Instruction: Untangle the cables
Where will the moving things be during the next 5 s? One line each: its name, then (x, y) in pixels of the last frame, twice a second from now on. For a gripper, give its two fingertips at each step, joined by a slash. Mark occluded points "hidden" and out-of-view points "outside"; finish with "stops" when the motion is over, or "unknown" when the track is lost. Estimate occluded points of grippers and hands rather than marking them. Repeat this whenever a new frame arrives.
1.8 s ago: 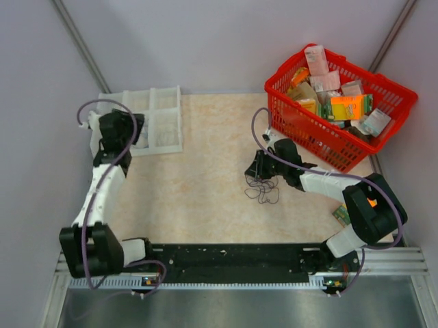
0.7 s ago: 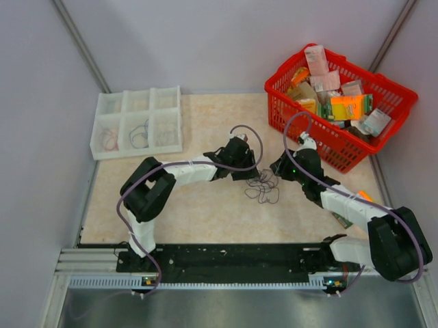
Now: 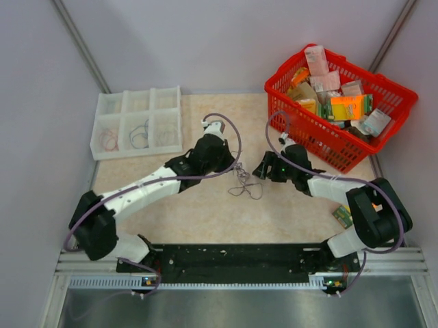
thin dark purple cable: (241, 177) (240, 175) (227, 156) (152, 159) (165, 156) (192, 164) (185, 170) (186, 176) (190, 181) stops
thin dark purple cable: (246, 184) (242, 180) (246, 166) (256, 167) (261, 173) stops
robot's left gripper: (235, 162)/(235, 162) (239, 157)/(239, 157) (229, 157)/(229, 157) (112, 125)/(112, 125) (143, 127)/(143, 127) (179, 150)/(179, 150) (151, 149)/(151, 149) (197, 172)/(197, 172) (198, 175)/(201, 174) (173, 180)/(196, 175) (182, 180)/(203, 176)
robot's right gripper: (253, 173)/(266, 174) (239, 174)/(249, 171) (252, 163)/(252, 163) (268, 171)/(270, 171) (260, 168)/(270, 168) (259, 167)/(269, 167) (258, 171)/(268, 171) stops

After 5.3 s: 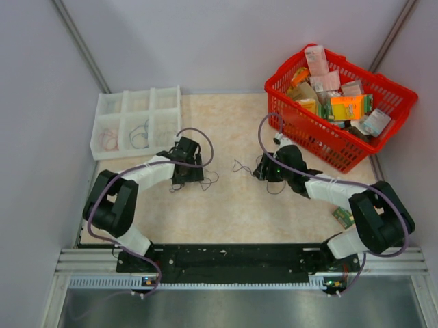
thin dark purple cable: (194, 180) (188, 183) (167, 122) (169, 105) (170, 101) stops
thin dark purple cable: (261, 173) (261, 173) (261, 173) (261, 173) (261, 173) (261, 173) (261, 173) (250, 176) (236, 180) (224, 185) (224, 195)
robot's left gripper: (184, 182)/(200, 180) (184, 177)/(184, 177) (154, 119)/(154, 119) (158, 92)/(158, 92) (164, 103)/(165, 93) (158, 100)/(161, 85) (200, 171)/(210, 162) (198, 200)/(208, 193) (200, 198)/(209, 192) (195, 190)/(206, 185) (191, 189)/(203, 185)
robot's right gripper: (254, 173)/(263, 173) (254, 173)/(263, 173) (254, 173)/(263, 173) (255, 172)/(264, 173) (254, 173)/(263, 174) (256, 172)/(266, 173) (260, 173)/(271, 173) (265, 173)/(281, 173) (255, 177)/(255, 177) (229, 181)/(229, 181) (215, 182)/(220, 178)

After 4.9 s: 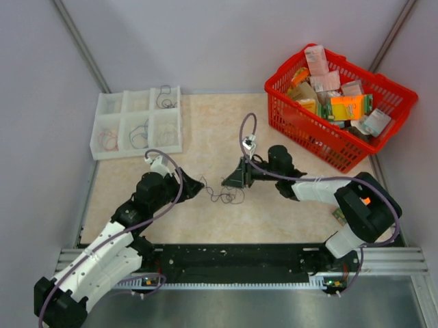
thin dark purple cable: (224, 193) (224, 201) (224, 201) (224, 202) (216, 203) (197, 171) (182, 158) (174, 102) (171, 84) (165, 96) (165, 102)
robot's left gripper: (192, 189)/(203, 185) (197, 193)/(215, 190) (216, 195)/(234, 207) (218, 196)/(232, 205) (218, 198)/(218, 198) (200, 165)/(200, 165) (178, 153)/(178, 153) (172, 91)/(172, 91) (164, 70)/(164, 70) (160, 88)/(160, 88) (159, 96)/(160, 94)
robot's right gripper: (221, 183)/(223, 181) (236, 183)/(248, 179) (266, 167)/(280, 167) (265, 170)/(279, 169) (264, 170)/(278, 170) (263, 172)/(277, 171) stops

